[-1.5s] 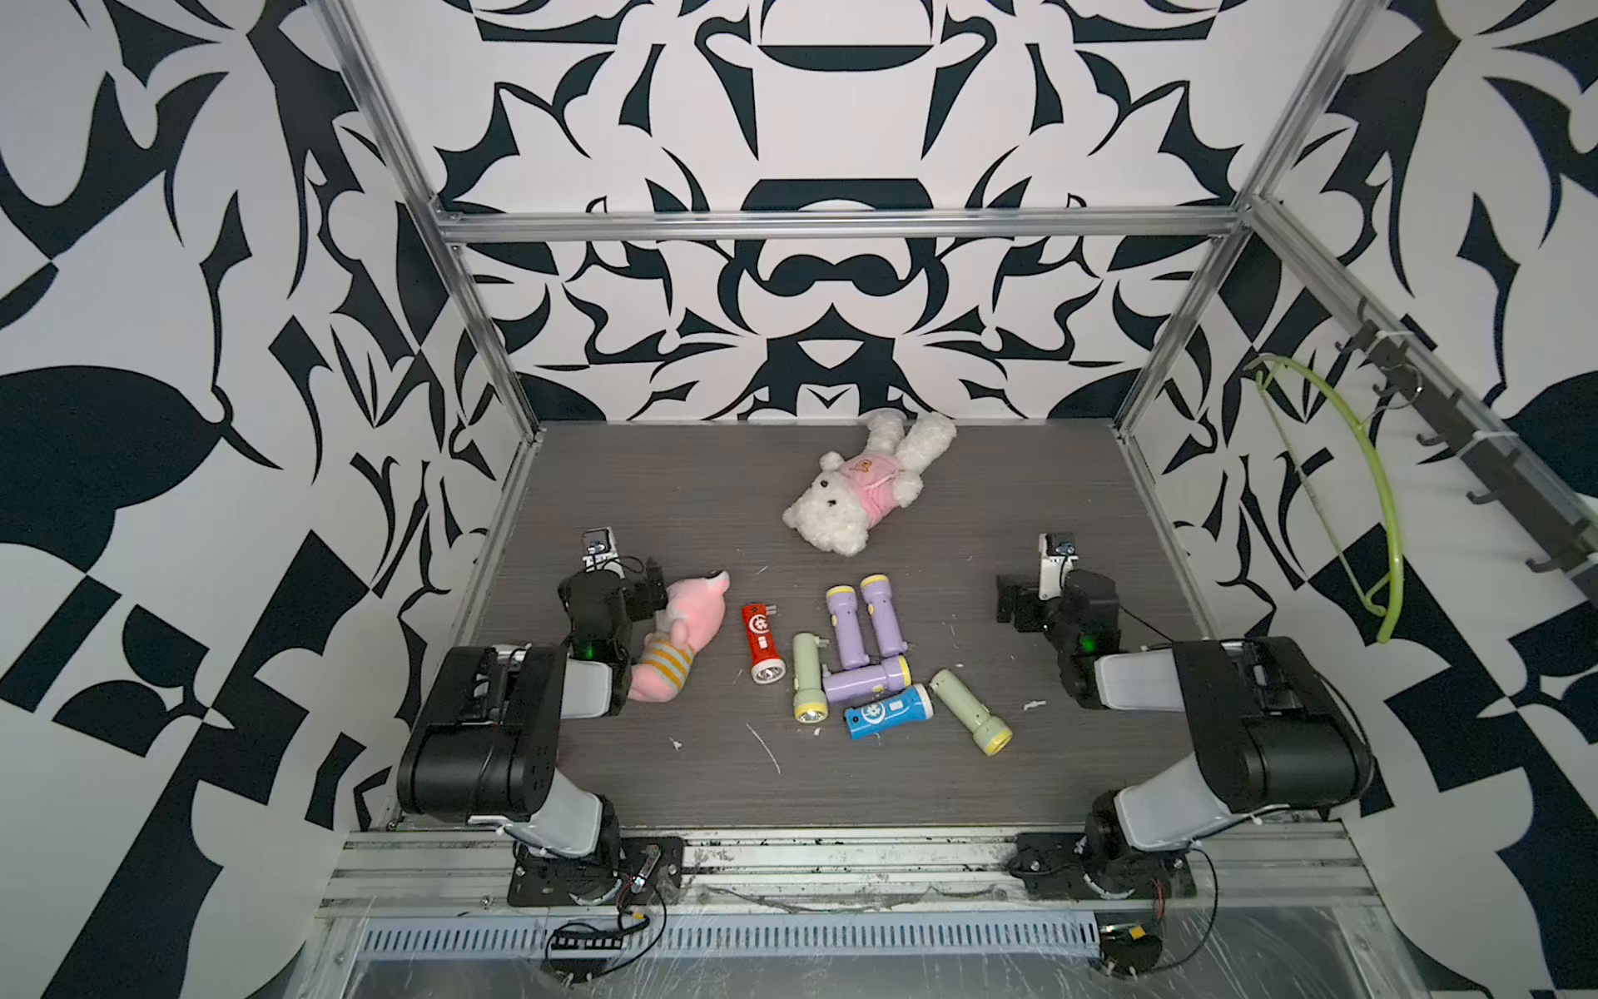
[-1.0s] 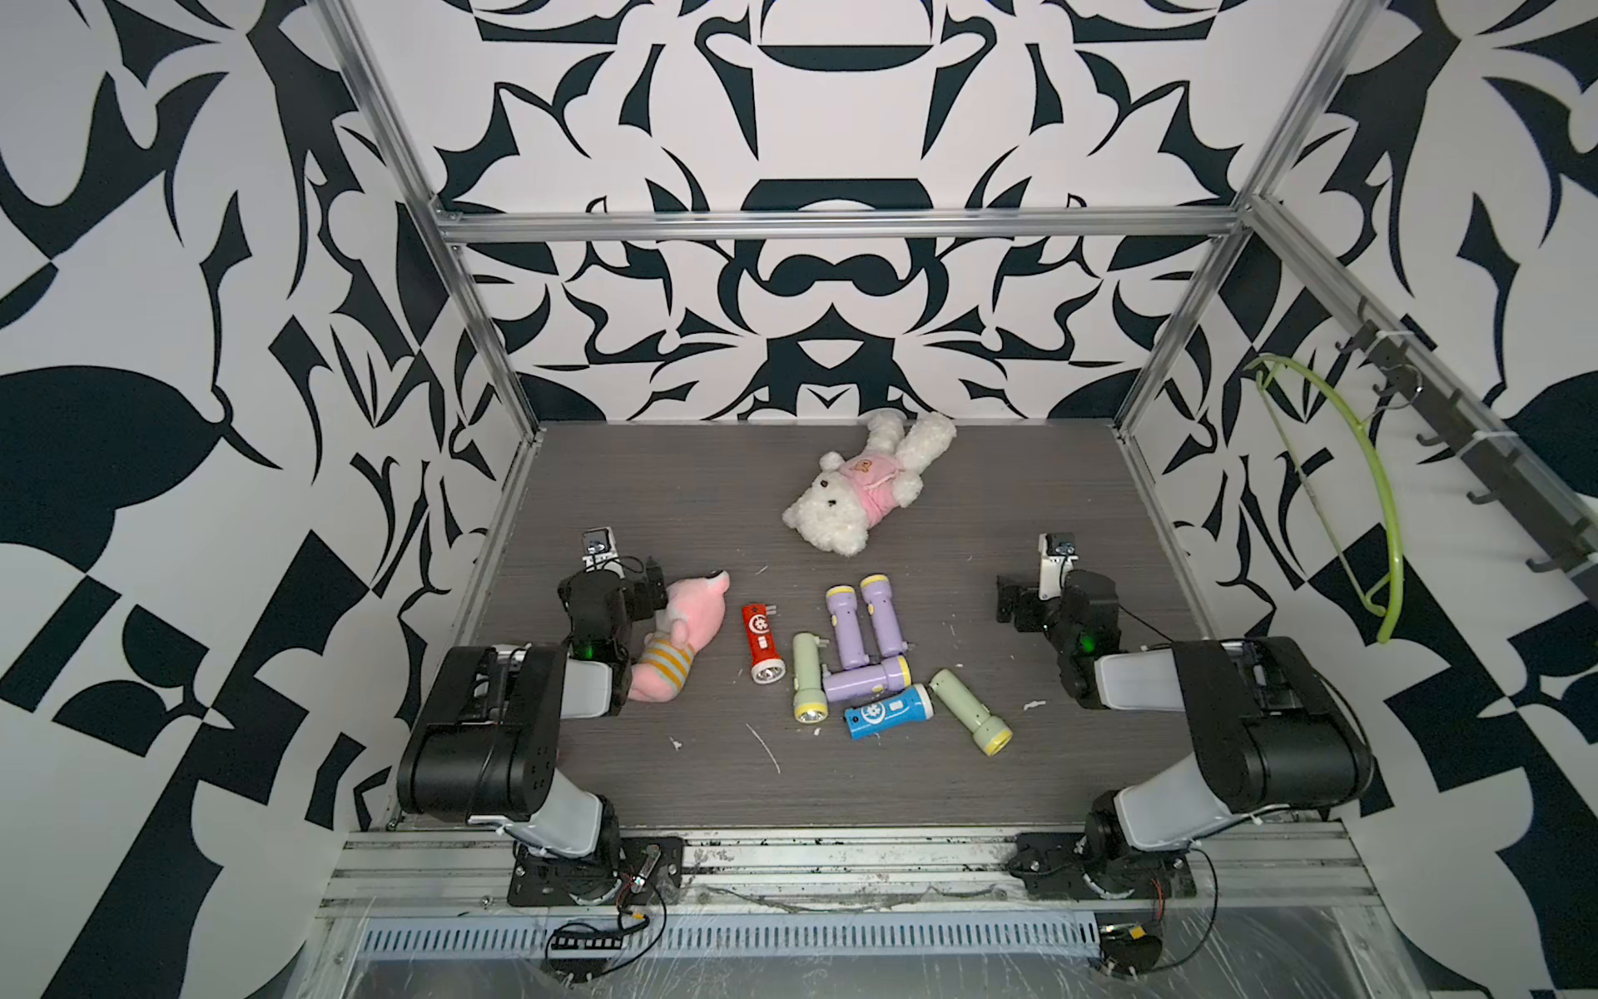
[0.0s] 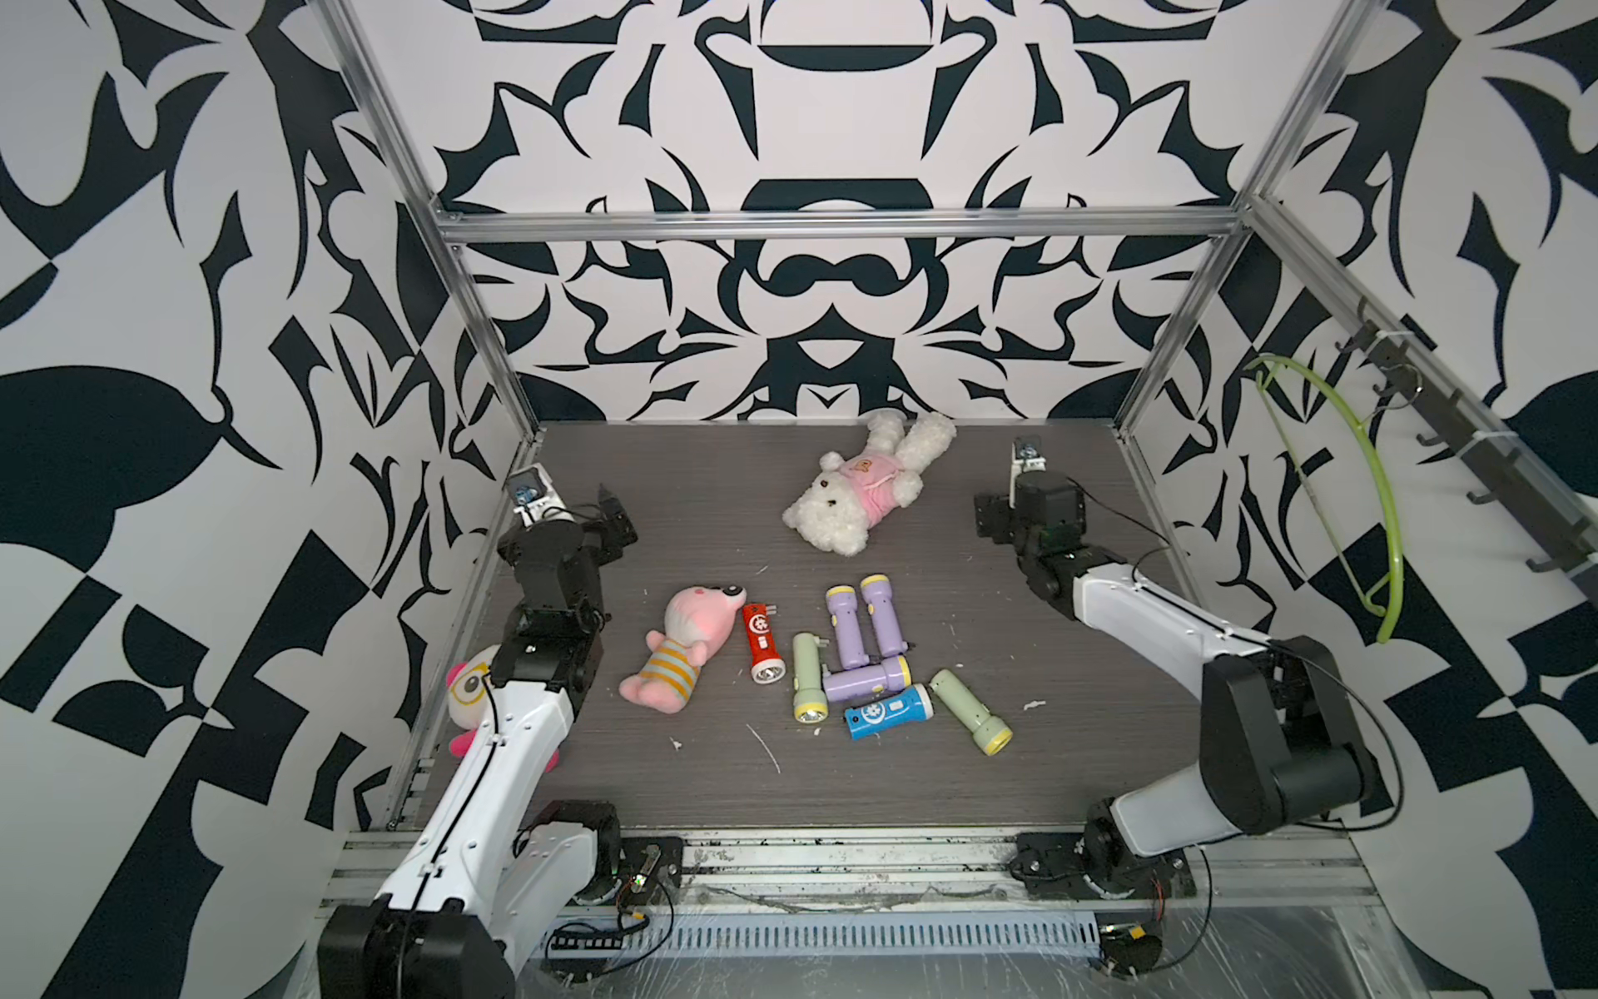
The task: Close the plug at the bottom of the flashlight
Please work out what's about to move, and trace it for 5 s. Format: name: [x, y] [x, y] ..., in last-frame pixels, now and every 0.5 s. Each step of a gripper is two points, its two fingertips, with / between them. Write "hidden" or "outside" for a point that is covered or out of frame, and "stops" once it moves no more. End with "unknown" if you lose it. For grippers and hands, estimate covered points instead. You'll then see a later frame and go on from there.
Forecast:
pale green flashlight with yellow rim: [971, 712] [971, 712] [971, 712] [971, 712] [971, 712] [971, 712] [971, 712] [971, 712] [967, 712] [966, 662] [916, 623]
left gripper: [607, 487]/[554, 499] [613, 452]/[564, 464] [620, 418]/[574, 428] [653, 412]/[615, 427] [725, 451]/[704, 476] [797, 489]/[794, 525] [822, 499]/[819, 539] [822, 495]/[819, 537] [822, 495]/[819, 535] [816, 491]/[815, 530] [818, 486]/[812, 521]
right gripper: [979, 499]/[1021, 497] [966, 492]/[1009, 489] [954, 484]/[996, 482] [946, 514]/[989, 510] [944, 602]/[989, 593] [942, 689]/[989, 675] [941, 736]/[991, 714] [941, 728]/[991, 708] [947, 723]/[987, 713] [949, 674]/[984, 666] [903, 632]/[932, 616]

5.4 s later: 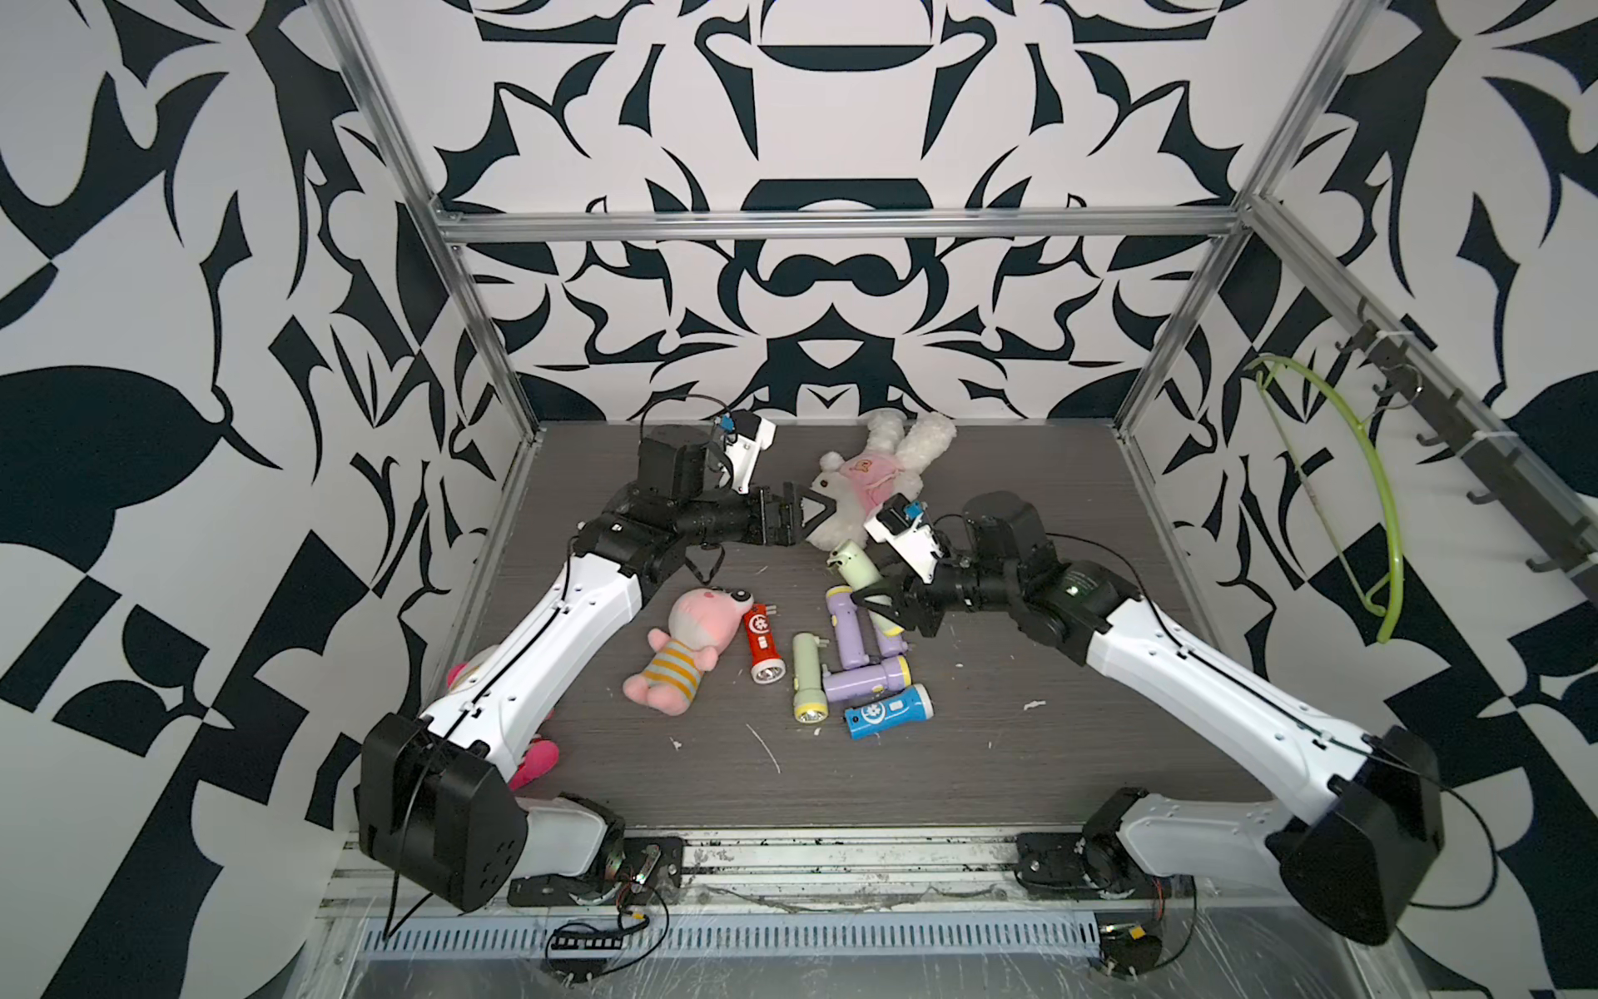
pale green flashlight with yellow rim: [869, 589] [882, 555] [896, 546] [905, 558] [908, 564] [910, 568] stops
left gripper: [834, 495]/[829, 522] [836, 493]/[831, 520] [846, 492]/[844, 522] [864, 500]/[866, 534] [873, 504]/[876, 537] [879, 507]/[884, 536] [881, 506]/[886, 535] [879, 499]/[886, 531] [880, 501]/[886, 535] [882, 507]/[887, 542] [886, 513]/[889, 540]
right gripper: [854, 597]/[886, 579] [867, 566]/[898, 545] [881, 560]/[911, 535] [890, 575]/[920, 547] [895, 580]/[923, 553] [896, 583]/[925, 556] [899, 588]/[928, 559] stops

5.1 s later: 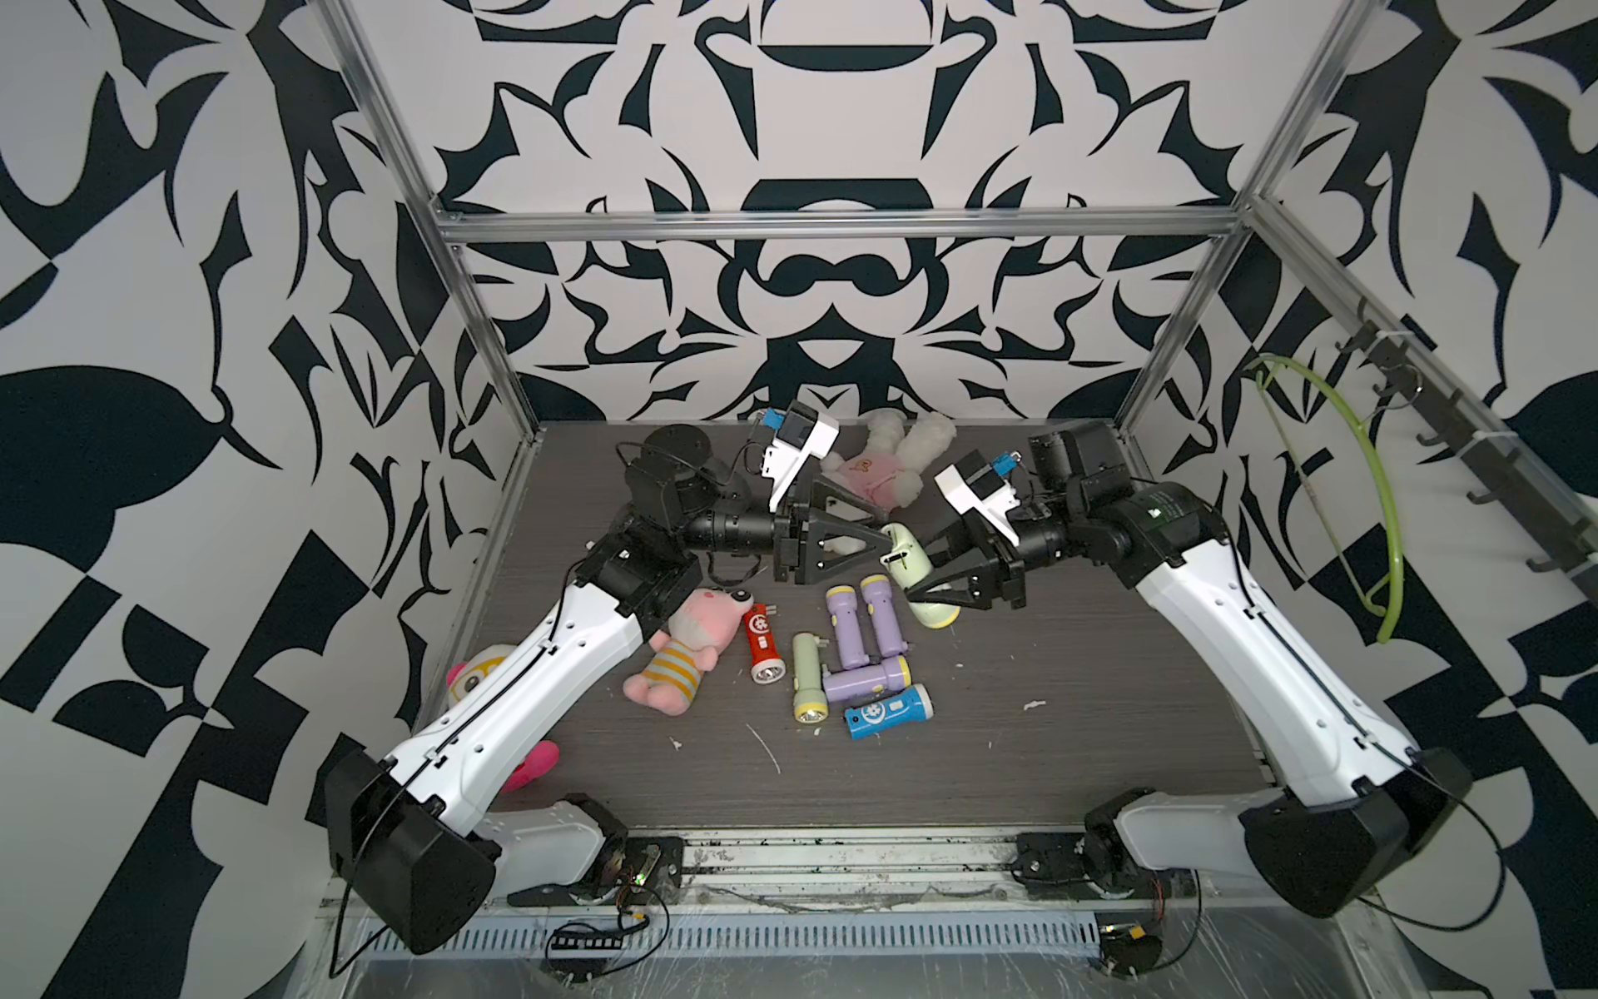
left gripper: [886, 514]/[889, 539] [893, 525]/[893, 535] [894, 523]/[894, 528] [879, 499]/[881, 539] [871, 497]/[886, 549] [884, 502]/[894, 544] [893, 509]/[897, 540] [894, 509]/[901, 533] [883, 489]/[899, 522] [871, 469]/[897, 512] [833, 471]/[870, 529]
right gripper: [906, 592]/[934, 564] [906, 594]/[934, 567] [911, 603]/[938, 571] [916, 609]/[944, 577] [916, 609]/[944, 577] [911, 607]/[939, 574] [909, 604]/[936, 572] [907, 603]/[935, 571] [903, 600]/[931, 569] [900, 597]/[927, 567] [887, 561]/[916, 541]

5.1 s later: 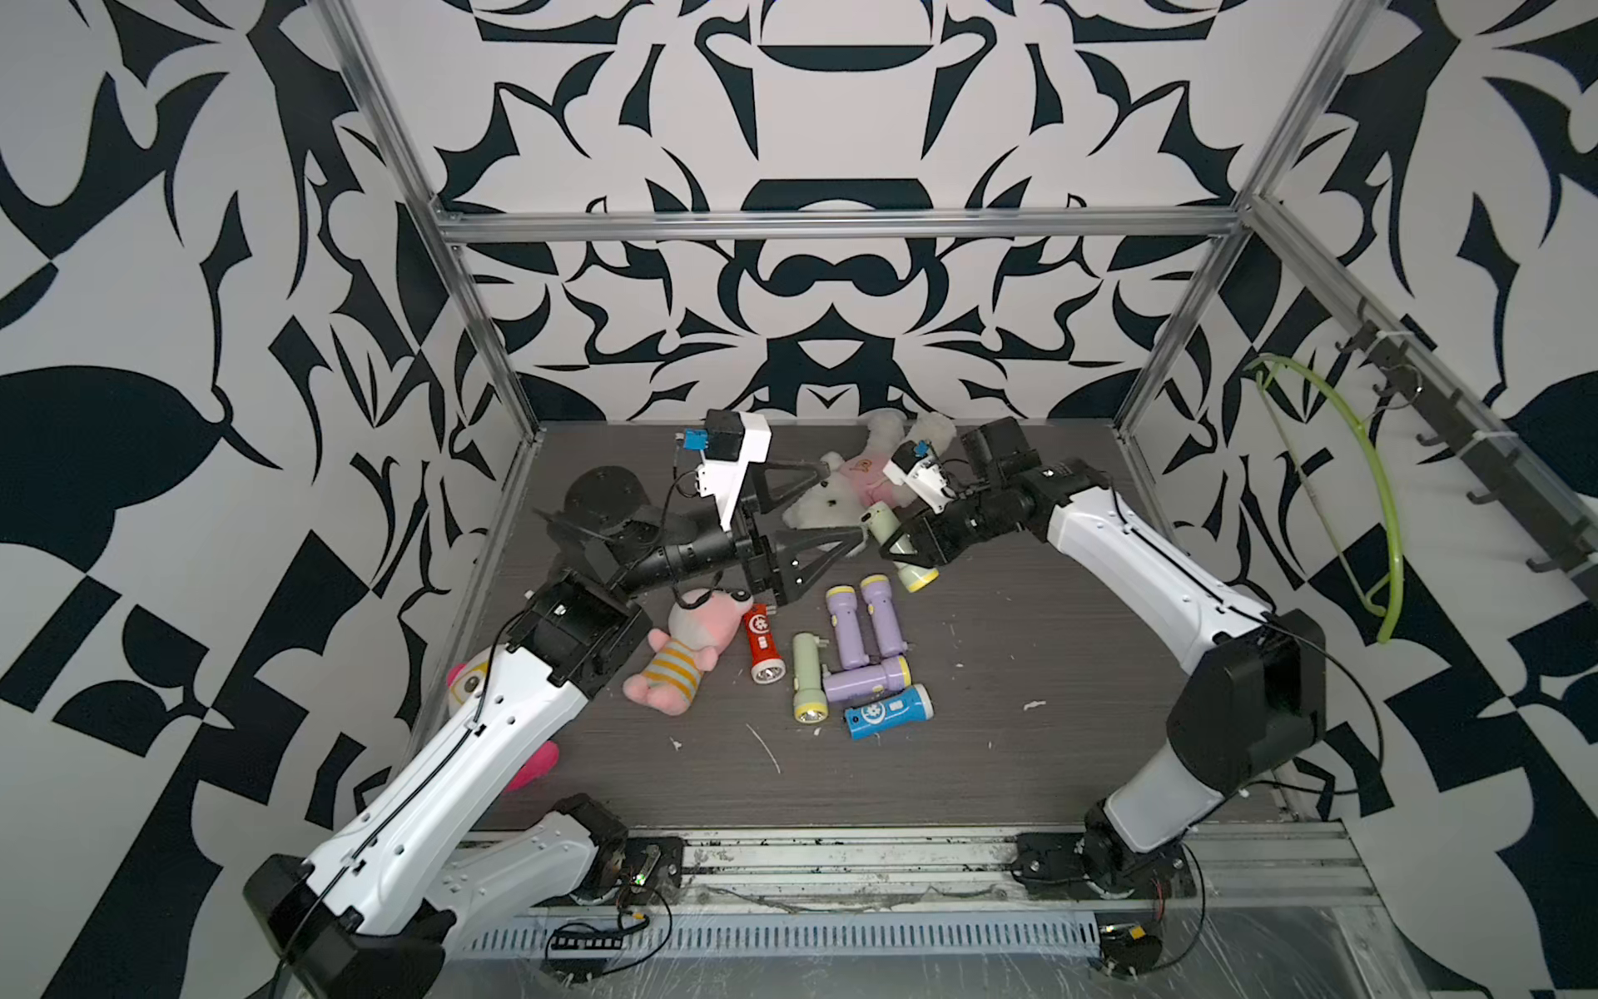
pale green flashlight with yellow rim: [899, 547] [956, 560] [1009, 572] [1012, 580] stops
left gripper: [824, 472]/[864, 534] [823, 473]/[864, 523] [822, 475]/[864, 512] [823, 478]/[865, 513] [825, 480]/[868, 514] [828, 481]/[870, 514] [833, 487]/[872, 515] [841, 496]/[874, 517] [844, 528]/[867, 552] [844, 560]/[858, 596] [789, 612]/[823, 632]
right gripper: [884, 552]/[914, 534] [939, 565]/[973, 555] [992, 577]/[1029, 575] [995, 585]/[1032, 583] [992, 591]/[1036, 589] [981, 592]/[1045, 592] [984, 569]/[1049, 570] [997, 530]/[1044, 534] [961, 554]/[999, 552] [900, 605]/[933, 589] [886, 612]/[920, 594]

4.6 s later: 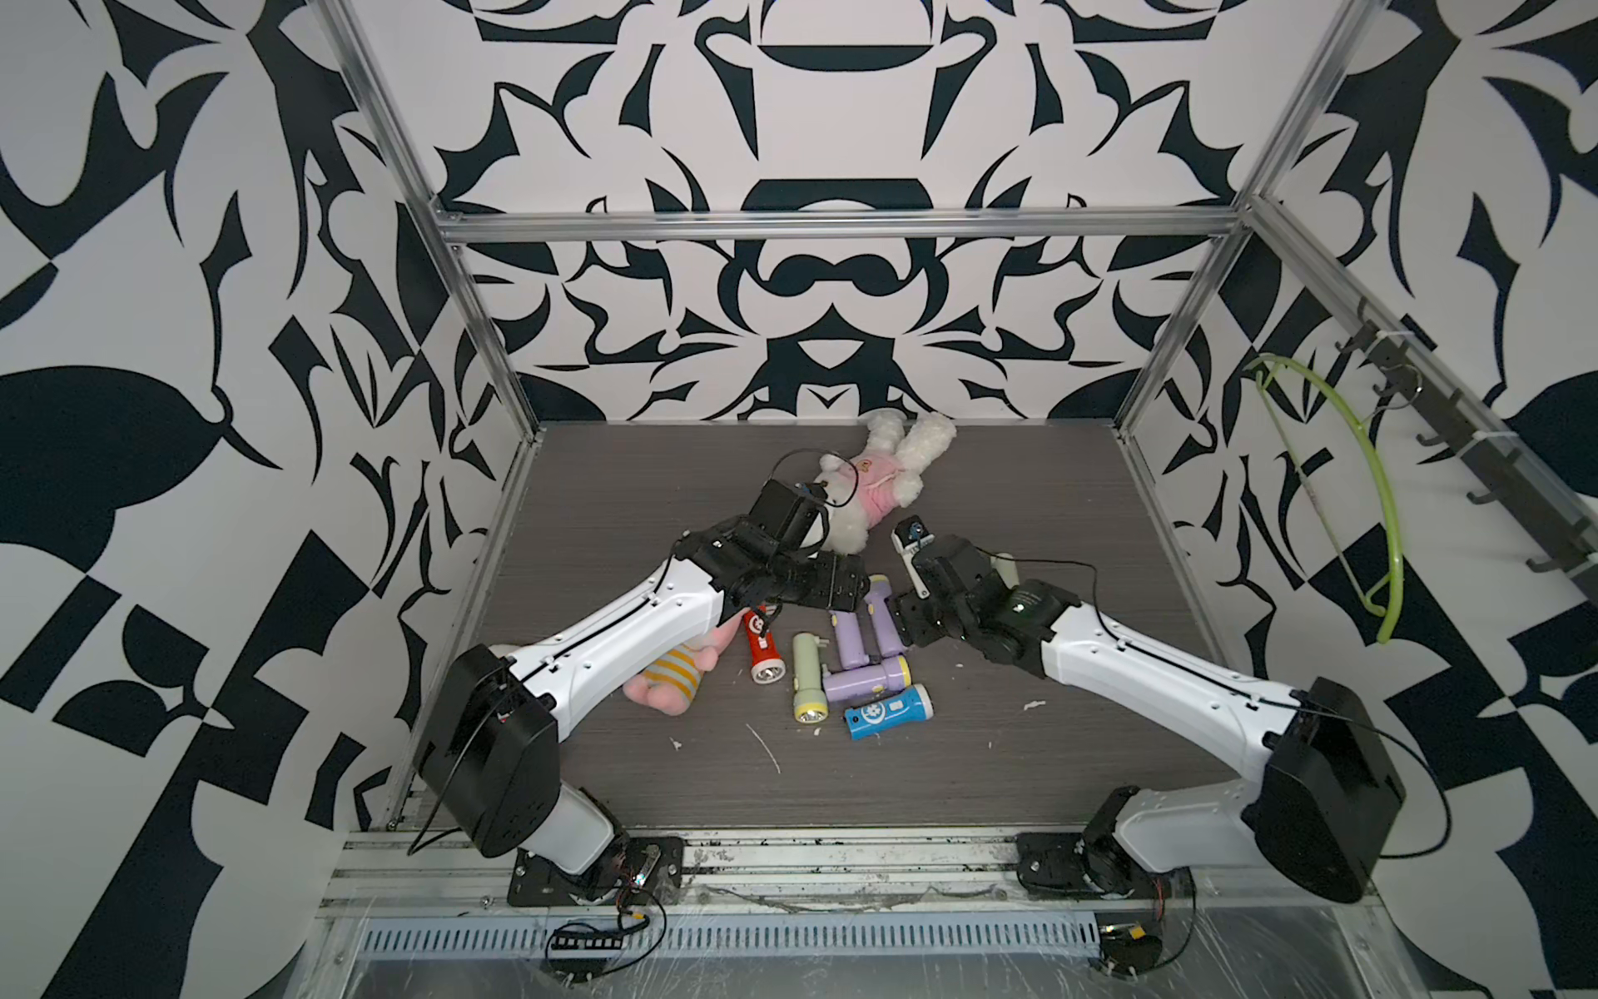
red flashlight: [762, 642] [762, 642] [762, 642] [765, 642] [771, 637] [776, 624] [774, 568] [777, 581] [779, 599] stops
left gripper: [844, 564]/[856, 602] [780, 619]/[817, 636] [740, 661]/[793, 661] [742, 675]/[790, 666] [751, 671]/[788, 659] [754, 657]/[791, 644] [758, 586]/[789, 588] [772, 579]/[793, 603] [783, 585]/[798, 623] stops
right gripper: [891, 612]/[924, 594] [885, 612]/[919, 594] [881, 612]/[916, 594] [881, 612]/[916, 594] [880, 613]/[915, 595] [876, 614]/[911, 597] [895, 589]/[930, 578] [897, 583]/[932, 573] [899, 583]/[934, 573] [906, 586]/[941, 577] [913, 588]/[948, 580]

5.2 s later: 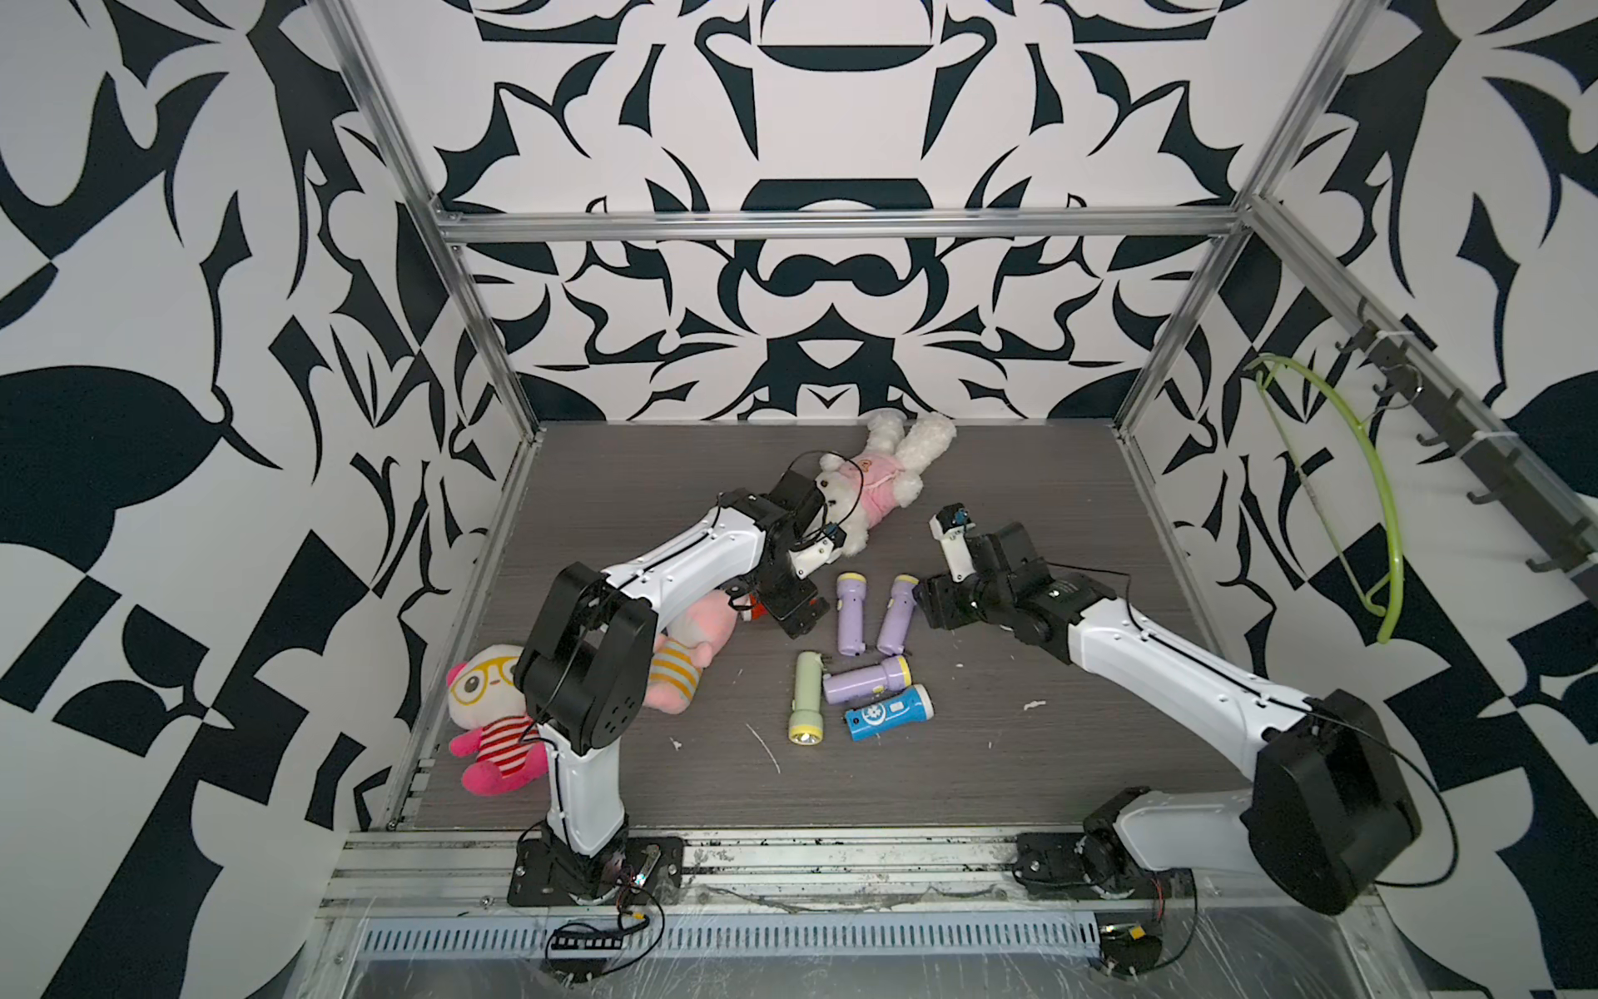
left gripper: [789, 587]/[807, 629] [791, 577]/[809, 609] [789, 529]/[807, 567] [782, 490]/[799, 527] [787, 549]/[805, 588] [791, 598]/[808, 639] [789, 579]/[807, 619] [787, 577]/[804, 611] [787, 587]/[802, 614] stops

